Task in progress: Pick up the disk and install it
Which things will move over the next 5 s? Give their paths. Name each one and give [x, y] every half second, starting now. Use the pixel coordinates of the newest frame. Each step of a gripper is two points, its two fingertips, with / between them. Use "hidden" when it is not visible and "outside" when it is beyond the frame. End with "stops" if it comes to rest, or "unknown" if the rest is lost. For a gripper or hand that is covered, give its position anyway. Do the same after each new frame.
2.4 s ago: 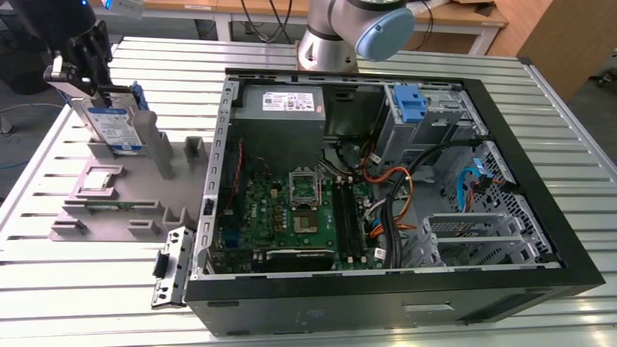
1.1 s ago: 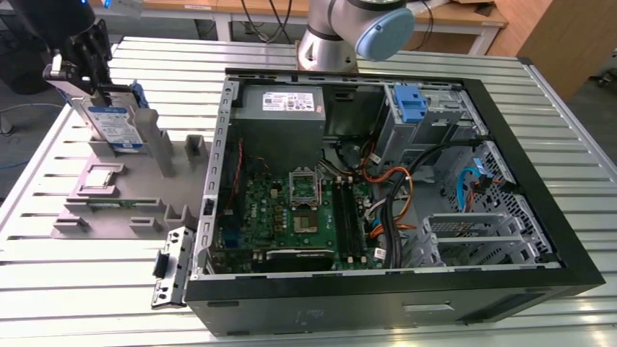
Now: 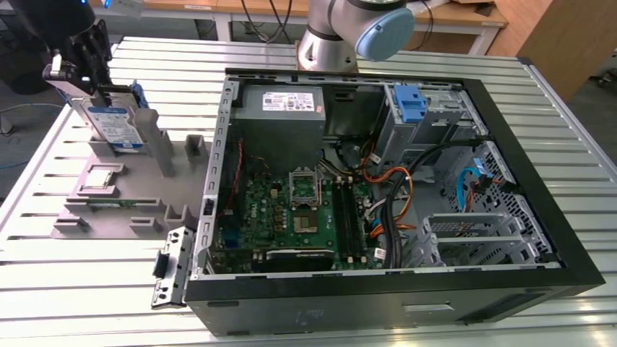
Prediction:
hard disk in blue caddy: [114, 121] [113, 120] [113, 119] [112, 118] [111, 117] [111, 116] [109, 112] [107, 109] [105, 105] [101, 96] [97, 88]
black robot gripper: [103, 106]/[106, 99] [102, 105]/[105, 98] [101, 104]/[104, 97] [100, 103]/[103, 96] [100, 102]/[103, 95] [99, 100]/[102, 94] [96, 96]/[99, 89] [93, 92]/[96, 85] [91, 88]/[94, 81] [85, 78]/[88, 71] [80, 67]/[83, 60]

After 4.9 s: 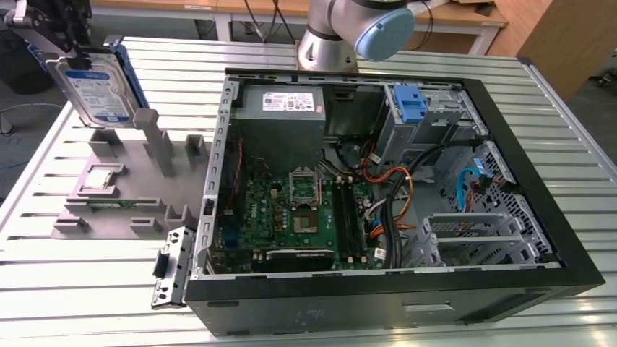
hard disk in blue caddy: [98, 90] [94, 80] [89, 70] [84, 61] [80, 54] [78, 50] [77, 48] [76, 45] [72, 39] [68, 29] [63, 19]
black robot gripper: [81, 69]/[84, 63] [75, 59]/[78, 52] [68, 48]/[72, 41] [62, 37]/[66, 30] [57, 28]/[61, 22] [54, 24]/[58, 17] [53, 22]/[57, 15] [51, 19]/[55, 12] [46, 11]/[50, 6] [41, 3]/[45, 0] outside

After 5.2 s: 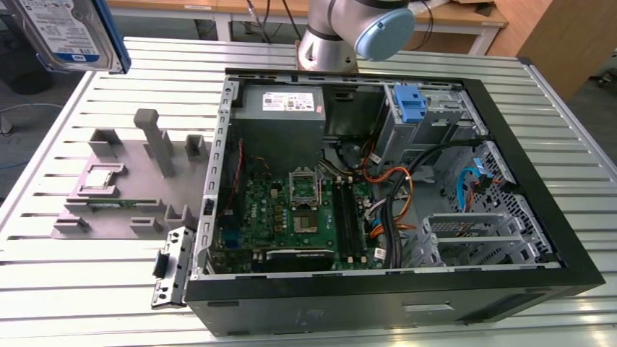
hard disk in blue caddy: [62, 15] [59, 9] [60, 8] [64, 8] [71, 8] [73, 8] [73, 8] [74, 8] [76, 8] [79, 8] [85, 8]

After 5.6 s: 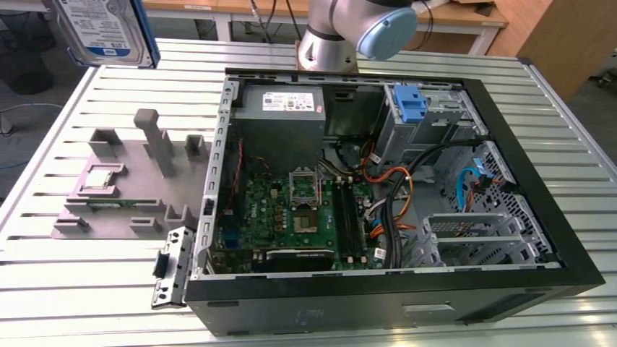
hard disk in blue caddy: [94, 8] [94, 8] [95, 8] [98, 8] [106, 8] [116, 8] [122, 8] [127, 8] [127, 11] [126, 14] [126, 17]

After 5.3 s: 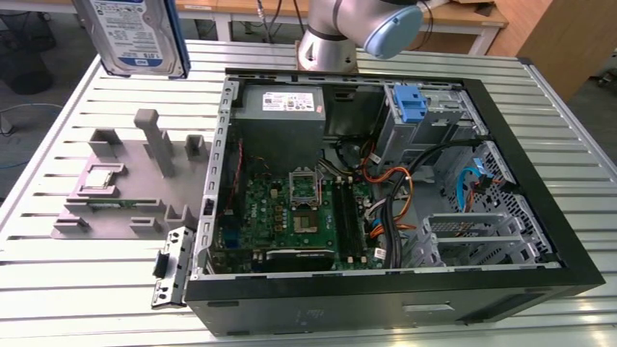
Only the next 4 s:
hard disk in blue caddy: [125, 18] [135, 19] [144, 19] [154, 19] [163, 19] [166, 19] [168, 19] [170, 19] [175, 19]

